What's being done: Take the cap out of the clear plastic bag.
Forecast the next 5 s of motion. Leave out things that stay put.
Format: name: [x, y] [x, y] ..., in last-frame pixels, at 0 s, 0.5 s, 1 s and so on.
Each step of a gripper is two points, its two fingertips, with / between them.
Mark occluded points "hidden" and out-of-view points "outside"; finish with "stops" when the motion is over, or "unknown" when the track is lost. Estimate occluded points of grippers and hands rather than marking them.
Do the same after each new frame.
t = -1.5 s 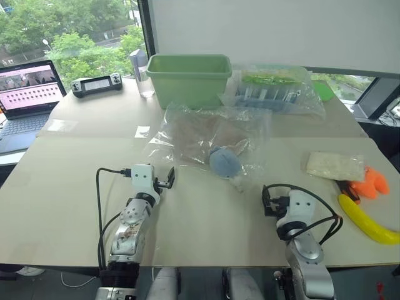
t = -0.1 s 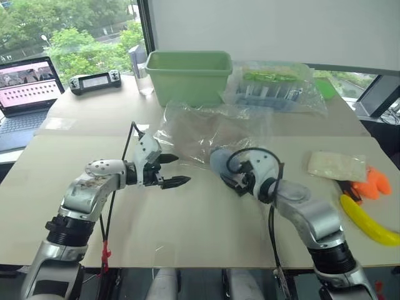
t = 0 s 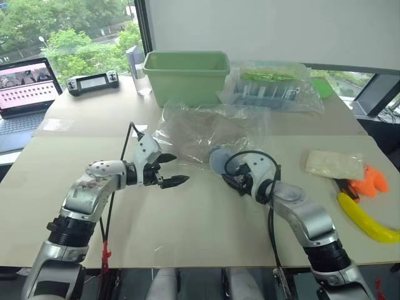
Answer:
blue and white plush toy: [226, 165] [270, 151] [315, 136] [330, 147] [333, 153] [321, 154] [317, 155] stops
clear plastic bag: [211, 139] [211, 139] [211, 139] [211, 139] [211, 139] [211, 139] [211, 139] [211, 139] [212, 138] [215, 137] [219, 136]
beige cap: [209, 136] [209, 136] [209, 136] [209, 136] [209, 136] [209, 136] [209, 136] [209, 136] [210, 135] [214, 135] [218, 134]
flat cream packet: [336, 166] [336, 166] [336, 166] [343, 166] [347, 165] stops
left gripper: [189, 177]/[177, 157] [198, 177]/[185, 156] [207, 178]/[194, 156] [221, 171]/[205, 147] [225, 166]/[209, 143] [218, 166]/[203, 144] [214, 167]/[199, 144] [199, 168]/[184, 145] [175, 172]/[164, 147] [183, 164]/[177, 141] [190, 156]/[189, 136]
right gripper: [221, 175]/[234, 164] [267, 160]/[278, 152] [312, 144]/[321, 139] [327, 153]/[335, 145] [327, 160]/[339, 149] [317, 156]/[330, 146] [285, 154]/[303, 141] [248, 169]/[265, 153] [246, 172]/[263, 156] [252, 172]/[272, 156] [259, 172]/[281, 156]

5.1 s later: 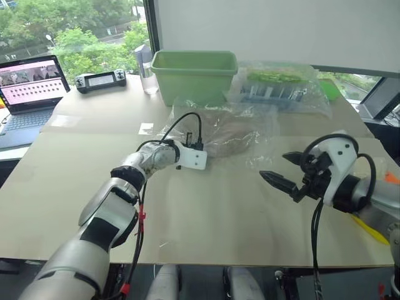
clear plastic bag: [219, 136] [209, 138] [200, 141] [194, 142] [194, 142] [194, 142] [194, 143] [194, 145] [194, 148] [187, 143] [161, 137]
beige cap: [218, 134] [208, 135] [197, 137] [191, 138] [191, 138] [191, 138] [191, 139] [192, 141] [193, 143] [188, 137] [162, 131]
left gripper: [190, 154]/[190, 133] [179, 146]/[178, 131] [168, 138]/[167, 129] [153, 133]/[150, 128] [162, 160]/[157, 154] [171, 188]/[163, 180] [178, 196]/[175, 194] [184, 186]/[182, 183] [191, 176]/[190, 172] [187, 158]/[188, 154] [142, 149]/[142, 146]
right gripper: [259, 172]/[282, 156] [258, 168]/[281, 152] [257, 164]/[280, 148] [256, 163]/[279, 148] [256, 170]/[278, 155] [256, 176]/[277, 161] [255, 180]/[276, 165] [256, 178]/[277, 163] [256, 176]/[279, 162] [255, 175]/[278, 160] [251, 174]/[271, 160]

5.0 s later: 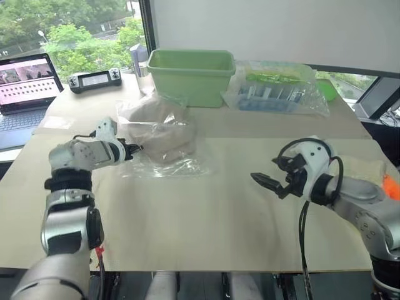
clear plastic bag: [161, 137] [166, 138] [171, 139] [172, 138] [173, 137] stops
beige cap: [162, 131] [165, 132] [167, 132] [168, 132] [171, 132] [172, 134] stops
left gripper: [142, 149]/[142, 146] [135, 151]/[125, 144] [144, 159]/[128, 144] [198, 178]/[193, 150] [189, 161]/[187, 140] [201, 125]/[200, 122] [203, 104]/[201, 101] [202, 109]/[196, 97] [190, 153]/[189, 122] [191, 153]/[190, 129] [201, 127]/[199, 124]
right gripper: [251, 174]/[271, 160] [245, 174]/[264, 159] [239, 176]/[257, 160] [235, 179]/[253, 163] [237, 181]/[256, 165] [224, 187]/[243, 171] [216, 183]/[235, 170] [210, 181]/[230, 170] [212, 182]/[232, 172] [212, 182]/[232, 172] [205, 179]/[222, 173]

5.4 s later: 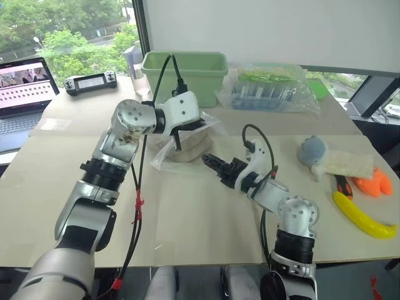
clear plastic bag: [175, 136] [175, 138] [175, 139] [182, 148] [189, 163] [204, 166] [194, 167] [179, 170] [177, 171] [174, 171] [171, 171]
beige cap: [177, 134] [177, 137] [178, 137] [196, 159] [222, 181] [270, 168] [312, 28] [260, 116] [250, 137] stops
left gripper: [206, 124]/[204, 120] [213, 128]/[211, 124] [216, 130]/[213, 126] [221, 141]/[219, 138] [225, 150]/[223, 147] [226, 152]/[224, 149] [219, 156]/[217, 152] [209, 164]/[207, 161] [208, 169]/[206, 166] [210, 168]/[204, 155] [214, 166]/[203, 142]
right gripper: [202, 158]/[206, 154] [199, 147]/[203, 143] [203, 147]/[206, 143] [221, 168]/[223, 165] [251, 190]/[253, 187] [311, 176]/[313, 173] outside [284, 121]/[287, 118] [288, 151]/[291, 148] [286, 142]/[288, 139] [281, 135]/[283, 132]

